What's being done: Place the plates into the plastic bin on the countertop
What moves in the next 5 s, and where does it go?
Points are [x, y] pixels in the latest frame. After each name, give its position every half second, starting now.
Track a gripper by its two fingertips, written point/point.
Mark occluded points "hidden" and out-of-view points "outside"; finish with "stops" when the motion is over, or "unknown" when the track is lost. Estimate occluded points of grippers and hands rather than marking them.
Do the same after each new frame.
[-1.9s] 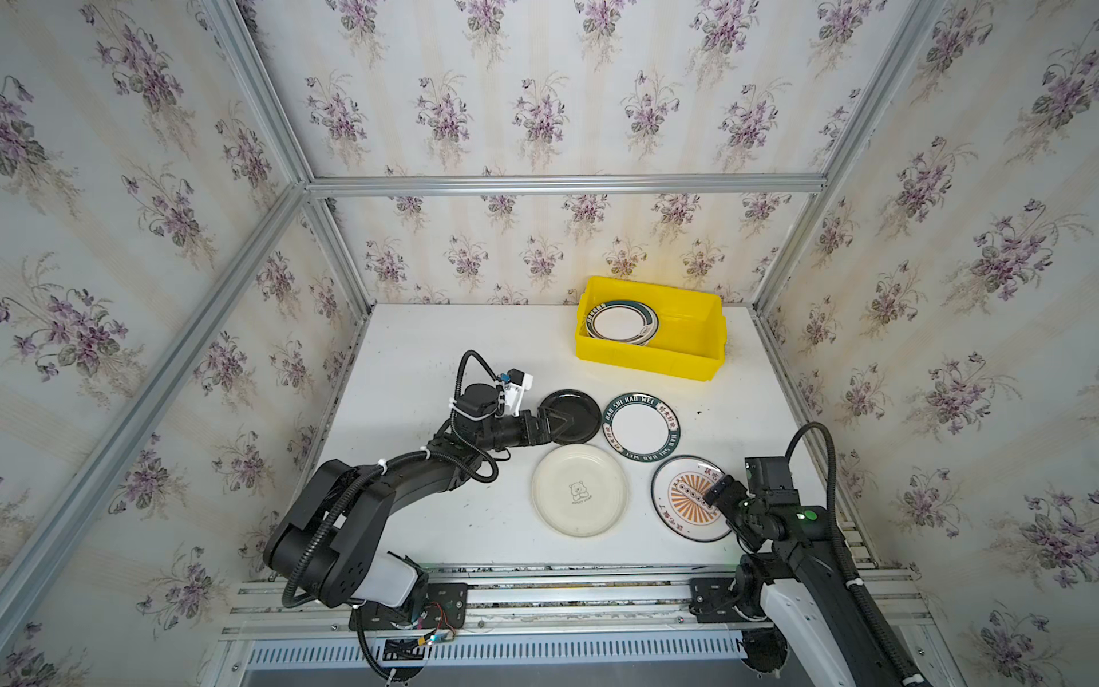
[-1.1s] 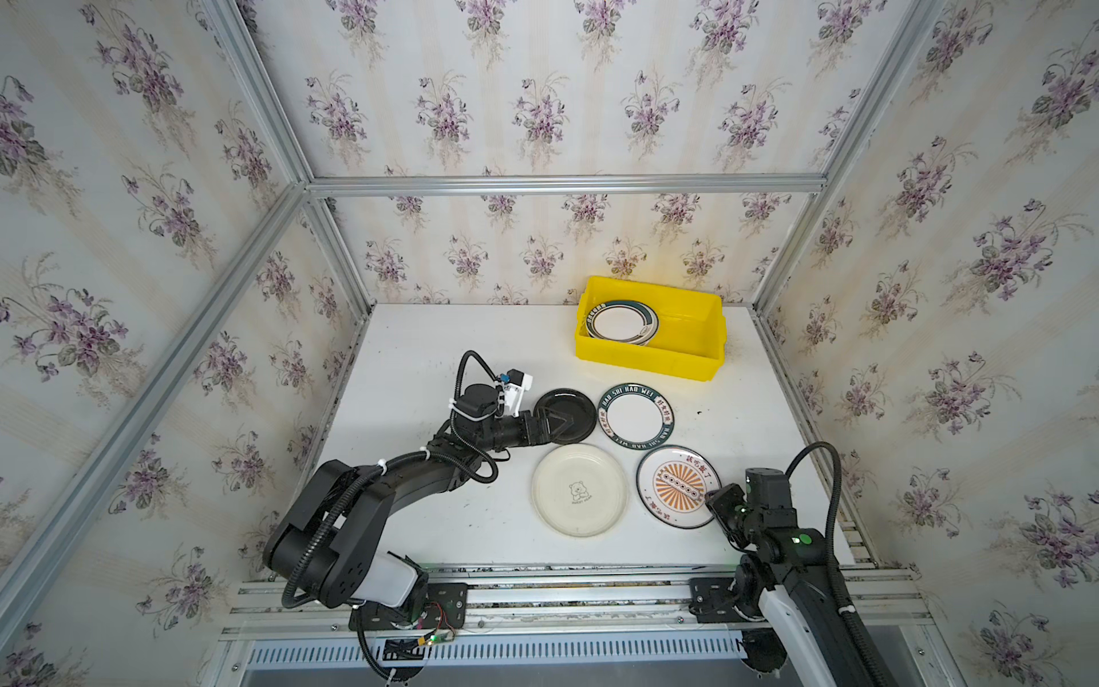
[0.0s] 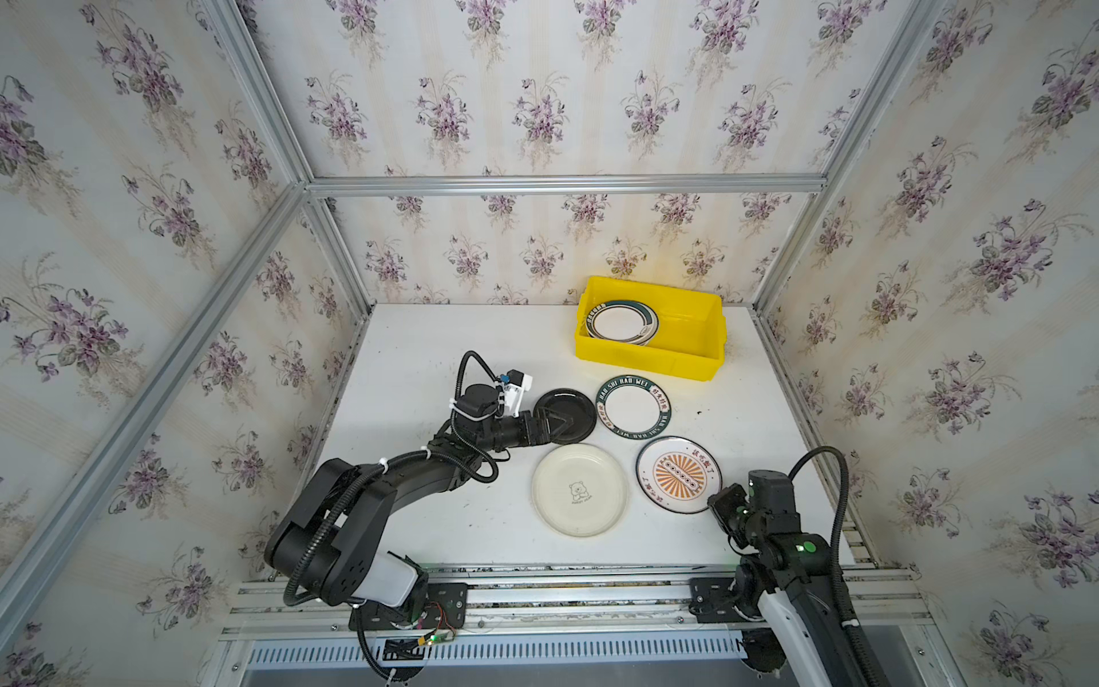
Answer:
white plate with orange sunburst: [678, 474] [683, 474] [688, 472] [692, 469] [690, 459] [690, 442] [686, 419] [680, 392] [675, 354] [651, 319] [633, 309]
robot's right gripper: [712, 500]/[714, 503] [717, 498]/[719, 501] [721, 492]/[723, 495] [726, 486]/[728, 489] [725, 474]/[727, 477] [723, 460]/[725, 463] [720, 437]/[721, 440] [715, 409]/[716, 412] [708, 370]/[709, 373] [684, 331]/[685, 334] [665, 309]/[666, 311]

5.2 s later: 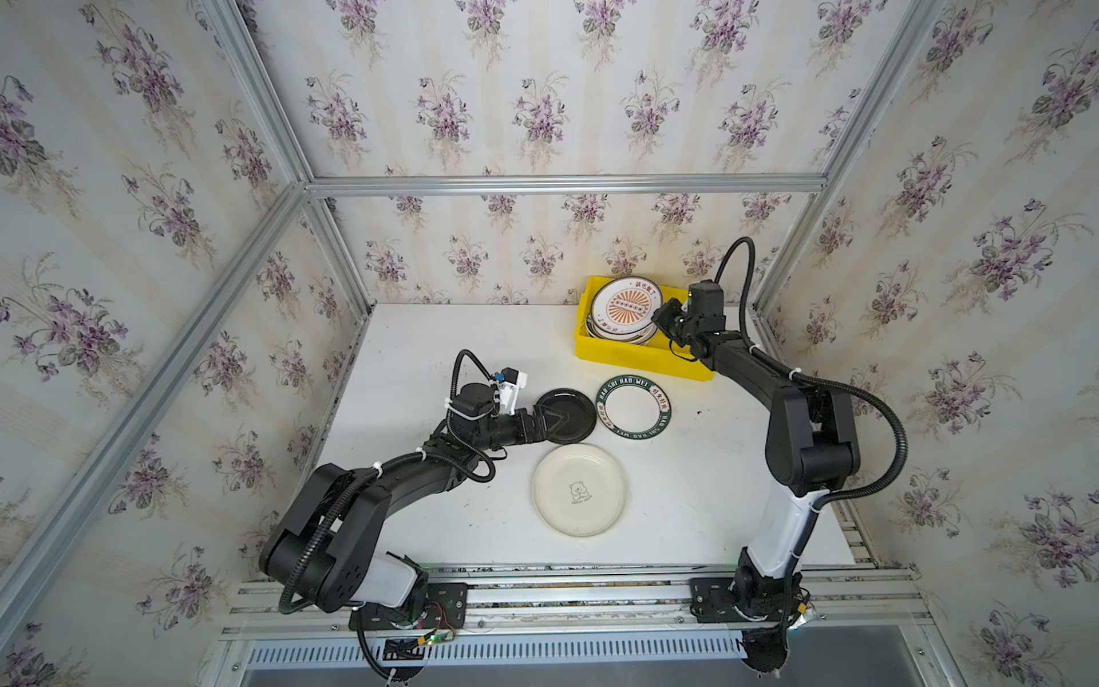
cream plate: [579, 489] [579, 489] [579, 489] [579, 489] [579, 489] [579, 489] [579, 489] [579, 489] [579, 489] [577, 484] [583, 465]
robot's left gripper: [545, 421]/[567, 417] [544, 421]/[567, 417] [544, 421]/[567, 417] [537, 422]/[563, 416] [527, 428]/[555, 418] [504, 456]/[537, 446] [516, 468]/[538, 464] [524, 473]/[542, 471] [532, 472]/[542, 471] [537, 466]/[539, 466] [542, 454]/[543, 454]
robot's right gripper: [657, 310]/[659, 313] [651, 323]/[653, 325] [641, 314]/[655, 326] [663, 323]/[693, 346] [689, 363]/[718, 387] [685, 382]/[711, 406] [672, 378]/[694, 397] [668, 376]/[687, 395] [671, 378]/[691, 398] stops

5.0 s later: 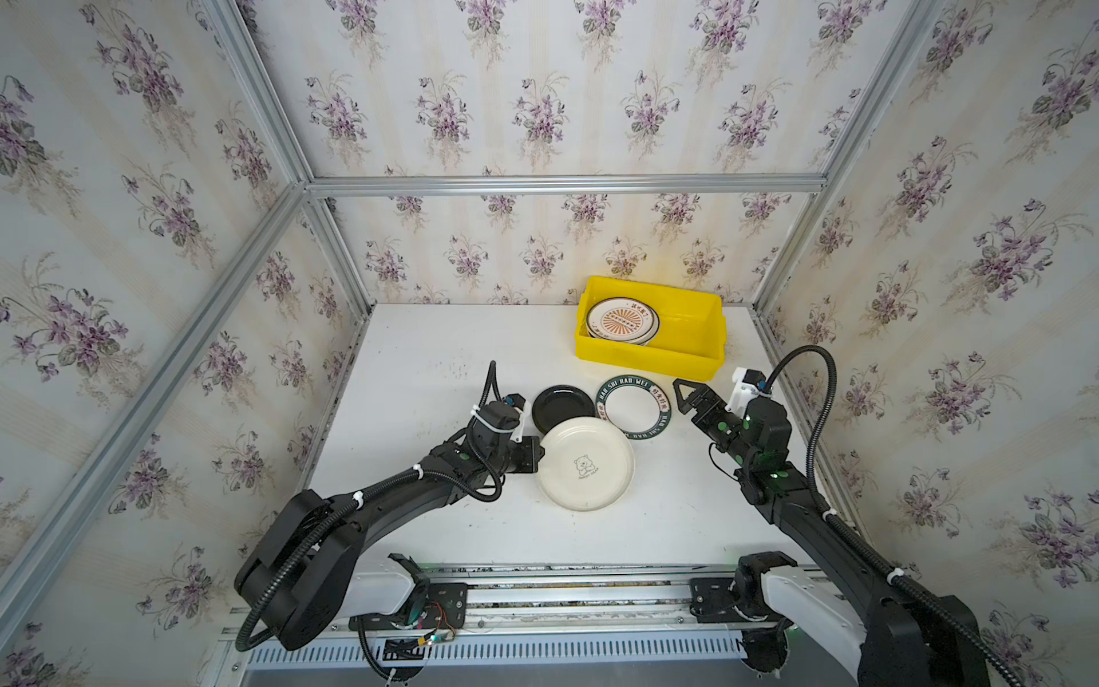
cream plate: [584, 464] [588, 449] [593, 435] [598, 421] [600, 406] [603, 365] [607, 316] [612, 306] [617, 308] [622, 313] [623, 314]
robot's left gripper: [543, 452]/[544, 452] [555, 414]/[557, 414] [554, 408]/[555, 408] [554, 406]/[556, 406] [539, 411]/[574, 414] [530, 408]/[566, 415] stops
robot's right gripper: [675, 381]/[696, 400] [661, 394]/[677, 403] [638, 419]/[649, 423] [638, 423]/[641, 424] [639, 416]/[641, 416] [647, 372]/[649, 373] [645, 317]/[647, 318] [649, 317]/[651, 318] [651, 312]/[653, 313] [658, 320]/[660, 321] [645, 317]/[670, 326]

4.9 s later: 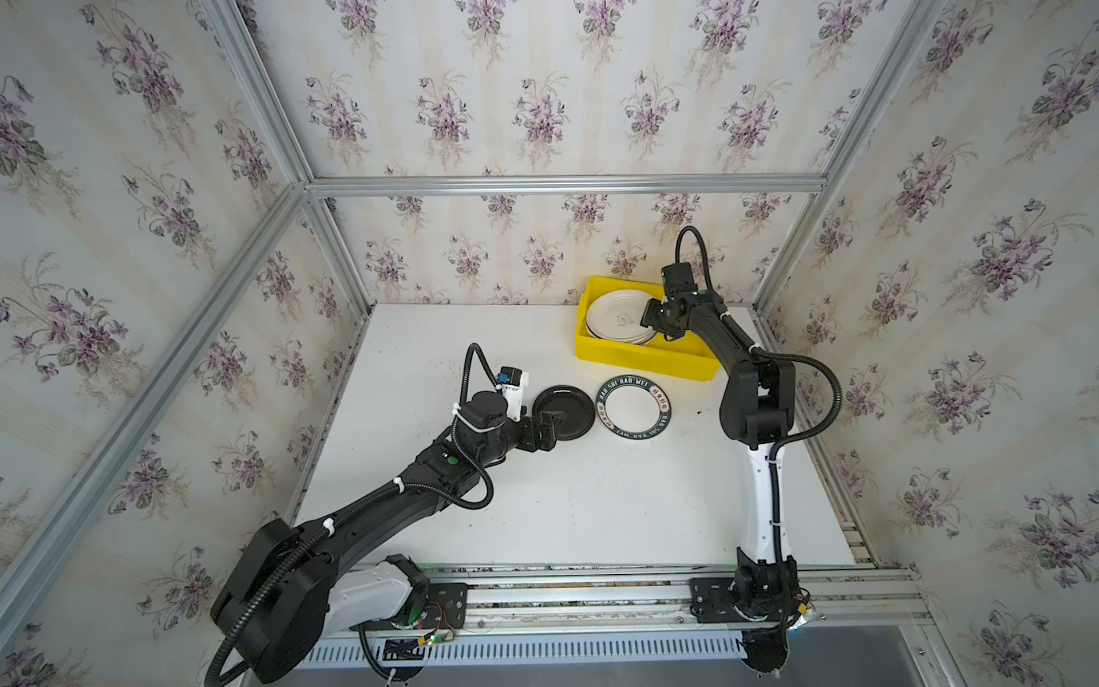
white plate with green lettered rim: [634, 407] [634, 407] [634, 407] [634, 407] [634, 407] [634, 407] [633, 406] [631, 404] [641, 408] [658, 414] [662, 402]
robot's right gripper: [646, 318]/[666, 325] [663, 310]/[692, 320] [676, 385]/[703, 399] [666, 433]/[689, 452] [653, 423]/[665, 438] [659, 422]/[663, 428] [663, 420]/[667, 424] [664, 415]/[666, 417] [673, 414]/[675, 416] [690, 421]/[692, 423] [700, 421]/[702, 422]

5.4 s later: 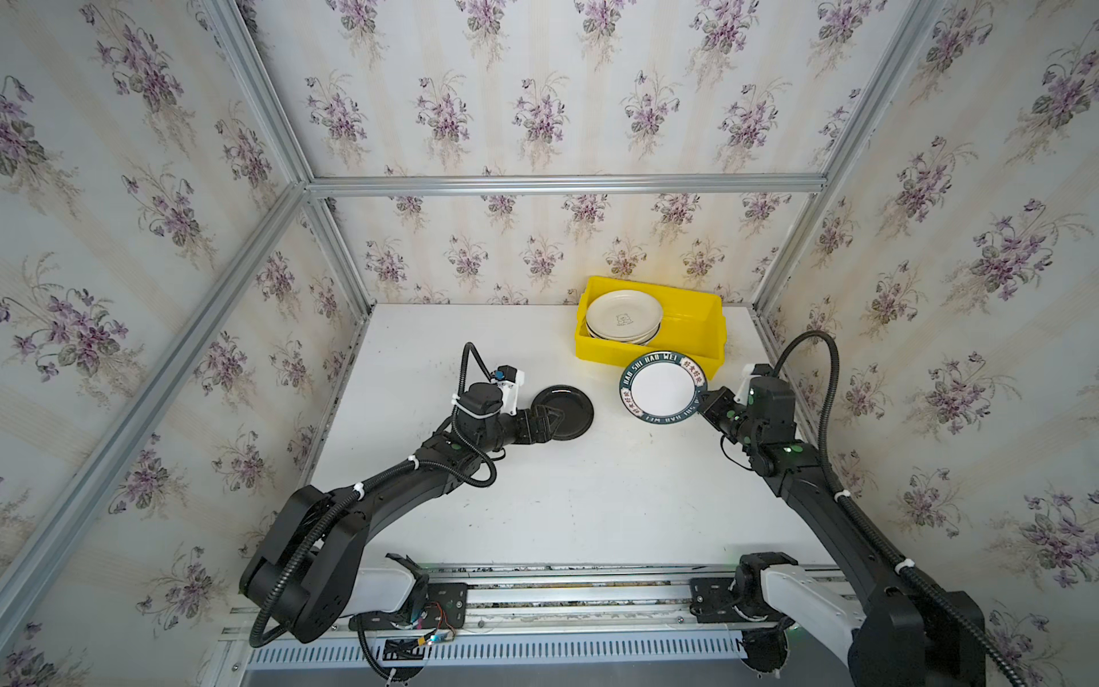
white plate with green lettered rim: [663, 388] [659, 328] [644, 297] [629, 306] [619, 311] stops
robot's left gripper: [531, 416]/[562, 415] [531, 415]/[562, 414] [530, 416]/[561, 414] [530, 417]/[561, 415] [529, 417]/[559, 414] [530, 419]/[560, 415] [529, 418]/[559, 414] [526, 416]/[556, 412] [507, 413]/[540, 410] [497, 422]/[532, 417] [499, 432]/[534, 426]
robot's right gripper: [699, 393]/[701, 395] [697, 333]/[698, 335] [679, 299]/[681, 300] [660, 304]/[662, 305] [650, 306]/[652, 307] [641, 308]/[644, 309] [625, 303]/[662, 315] [647, 318]/[687, 329] [664, 349]/[703, 360] [660, 373]/[689, 386] [659, 374]/[686, 386]

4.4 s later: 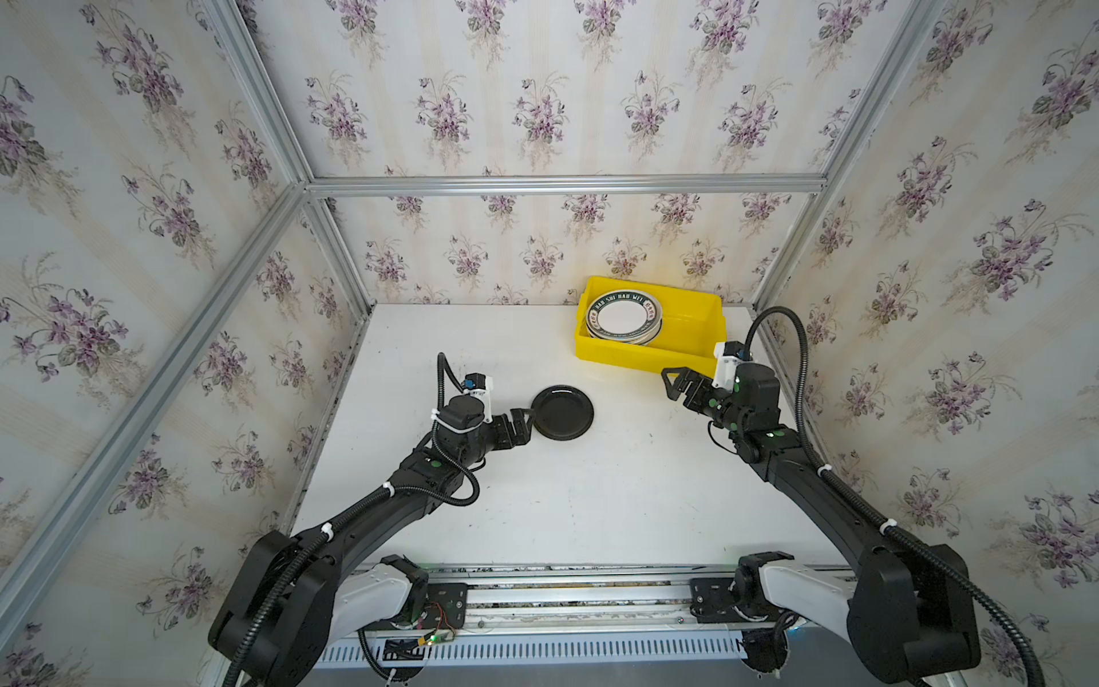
small black plate: [561, 412] [561, 412] [561, 412] [561, 412] [561, 412] [562, 412] [565, 414] [565, 412] [577, 399] [595, 389] [605, 389]
robot's left gripper: [498, 418]/[533, 413] [498, 427]/[534, 422] [505, 432]/[540, 426] [520, 430]/[541, 426] [523, 426]/[537, 422] [531, 419]/[540, 416] [539, 413]/[540, 413] [537, 410]/[539, 410] [545, 396]/[547, 396] [565, 383]/[566, 382] [576, 383]/[577, 382]
robot's right gripper: [663, 371]/[693, 384] [659, 374]/[686, 386] [659, 373]/[684, 384] [660, 373]/[684, 386] [665, 373]/[691, 386] [666, 374]/[692, 388] [665, 375]/[691, 389] [658, 372]/[681, 385] [654, 374]/[673, 386] [635, 376]/[647, 385] [627, 379]/[633, 384]

